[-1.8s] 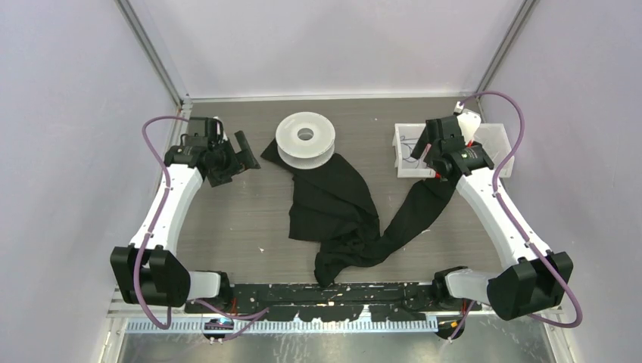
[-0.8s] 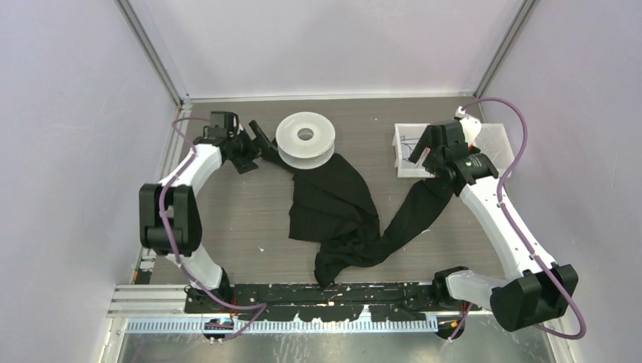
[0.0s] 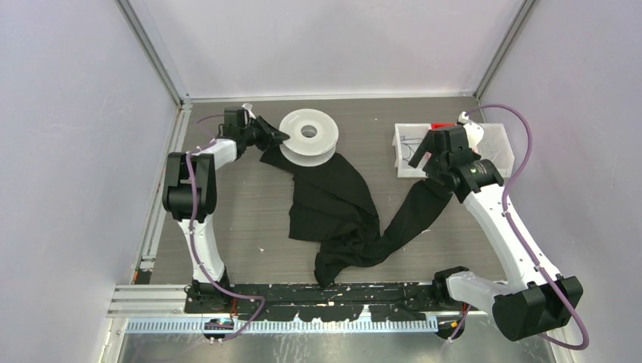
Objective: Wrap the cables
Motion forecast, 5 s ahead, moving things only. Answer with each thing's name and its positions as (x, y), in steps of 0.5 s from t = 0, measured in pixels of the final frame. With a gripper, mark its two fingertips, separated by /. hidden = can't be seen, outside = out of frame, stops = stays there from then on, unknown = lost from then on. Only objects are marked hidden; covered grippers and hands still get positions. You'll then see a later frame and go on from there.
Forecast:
white spool: (308, 137) (334, 137) (350, 143) (359, 150) (365, 152) (369, 152) stops
thin purple cable: (411, 150) (411, 150) (411, 150) (411, 150) (411, 150) (411, 150) (411, 150) (411, 150) (411, 150) (412, 150) (424, 129)
robot's left gripper: (287, 140)/(288, 138) (319, 122)/(321, 122) (353, 138)/(354, 139) (372, 140)/(373, 140) (375, 137)/(377, 137) (377, 147)/(383, 148) (375, 135)/(385, 137) (329, 132)/(341, 133) (298, 135)/(312, 134) (299, 139)/(313, 138) (302, 131)/(315, 131)
robot's right gripper: (418, 161)/(447, 176) (421, 159)/(450, 176) (421, 165)/(449, 181) (421, 166)/(449, 182) (423, 167)/(451, 184) (422, 168)/(450, 186) (427, 168)/(455, 185) (424, 154)/(444, 164) (408, 148)/(419, 152) (410, 153)/(413, 154) (431, 109)/(431, 109)

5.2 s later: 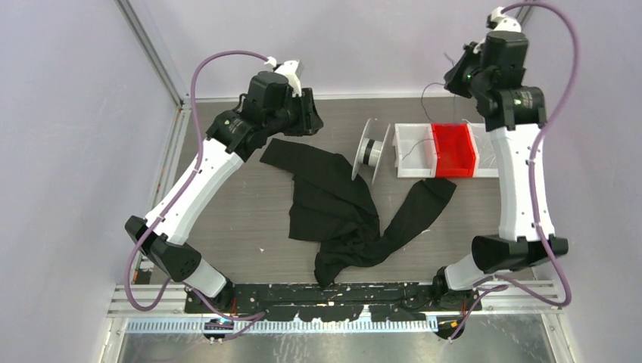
thin purple cable: (434, 110) (424, 102) (425, 108) (398, 114) (389, 105) (374, 106) (366, 119) (368, 122) stops
robot's left gripper: (308, 123)/(321, 123) (338, 118)/(353, 121) (353, 131)/(366, 129) (343, 128)/(358, 128) (331, 129)/(346, 128) (331, 135)/(346, 134) (332, 140)/(348, 139) (339, 152)/(356, 154) (343, 154)/(360, 158) (350, 146)/(363, 149) (351, 148)/(365, 151)
robot's right gripper: (448, 77)/(448, 77) (450, 61)/(450, 61) (441, 59)/(441, 59) (415, 80)/(415, 80) (399, 70)/(399, 70) (379, 68)/(379, 68) (370, 86)/(370, 86) stops

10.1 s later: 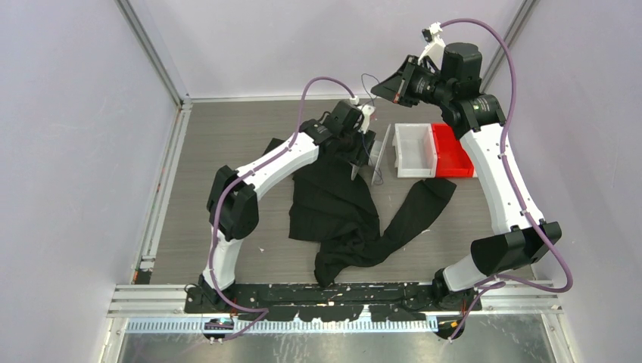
white spool: (371, 152) (372, 153) (374, 153) (360, 148) (324, 129) (310, 110) (305, 106) (305, 105) (306, 105) stops
thin purple cable: (371, 127) (371, 127) (372, 128) (374, 127) (374, 131) (363, 167) (354, 176) stops
robot's left gripper: (352, 156)/(366, 163) (355, 157)/(363, 161) (357, 157)/(358, 157) (348, 153)/(349, 154) (288, 129)/(289, 130) (280, 120)/(281, 121) stops
robot's right gripper: (373, 91)/(373, 91) (373, 91)/(373, 91) (373, 91)/(373, 91) (381, 98)/(381, 98) (386, 115)/(398, 117) (359, 137)/(381, 137) (340, 147)/(358, 140) (321, 150)/(336, 143) (347, 149)/(367, 142) (353, 162)/(374, 153) (328, 166)/(347, 154)

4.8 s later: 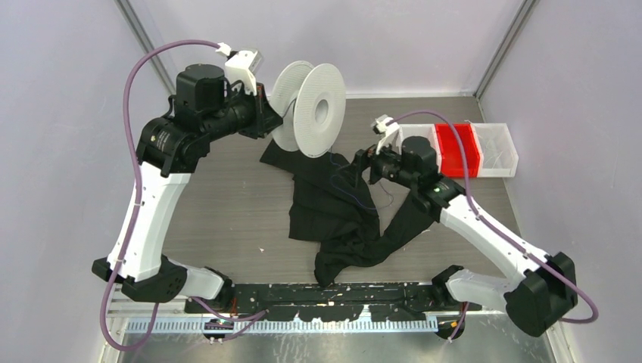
white spool: (309, 108) (311, 108) (313, 112) (308, 101) (294, 89) (296, 111) (306, 134) (310, 150) (309, 148) (307, 144) (307, 143)
thin purple cable: (353, 180) (353, 180) (354, 180) (348, 177) (325, 171) (319, 179) (320, 184) (327, 171) (331, 169) stops
robot's left gripper: (279, 118)/(281, 118) (281, 118)/(282, 118) (283, 121)/(285, 121) (280, 111)/(282, 111) (273, 97)/(274, 97) (276, 114)/(277, 113) (287, 131)/(288, 131) (292, 140)/(293, 141) (287, 140)/(289, 141) (283, 131)/(284, 132) (283, 130)/(285, 130)
robot's right gripper: (338, 170)/(358, 157) (330, 161)/(350, 150) (332, 161)/(352, 150) (329, 159)/(329, 159) (313, 180)/(313, 180) (299, 160)/(299, 160) (300, 145)/(300, 145) (328, 129)/(328, 129) (348, 128)/(367, 121) (356, 161)/(374, 152) (338, 187)/(352, 173)

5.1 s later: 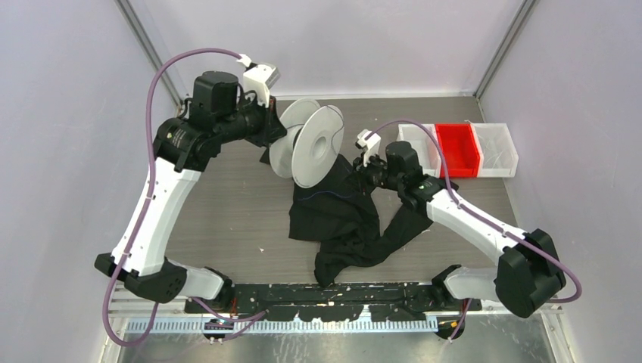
white spool: (307, 142) (309, 144) (303, 134) (297, 124) (291, 116) (288, 121) (292, 127) (297, 142) (297, 154) (296, 136) (286, 103)
thin purple cable: (333, 166) (362, 136) (349, 151) (336, 166) (319, 178) (293, 176) (312, 164) (321, 145) (318, 163) (302, 202) (300, 173)
robot's left gripper: (284, 130)/(285, 130) (286, 131)/(287, 132) (290, 131)/(291, 132) (286, 119)/(288, 119) (273, 118)/(275, 118) (270, 119)/(271, 119) (271, 121)/(273, 121) (278, 139)/(280, 139) (282, 140)/(283, 140) (280, 131)/(281, 131) (259, 94)/(261, 94)
robot's right gripper: (344, 180)/(346, 178) (378, 137)/(378, 137) (374, 163)/(374, 163) (344, 188)/(344, 188) (303, 183)/(304, 183) (273, 177)/(274, 177) (287, 139)/(287, 139) (311, 103)/(313, 103) (326, 112)/(330, 112) (345, 147)/(359, 146) (318, 197)/(334, 188)

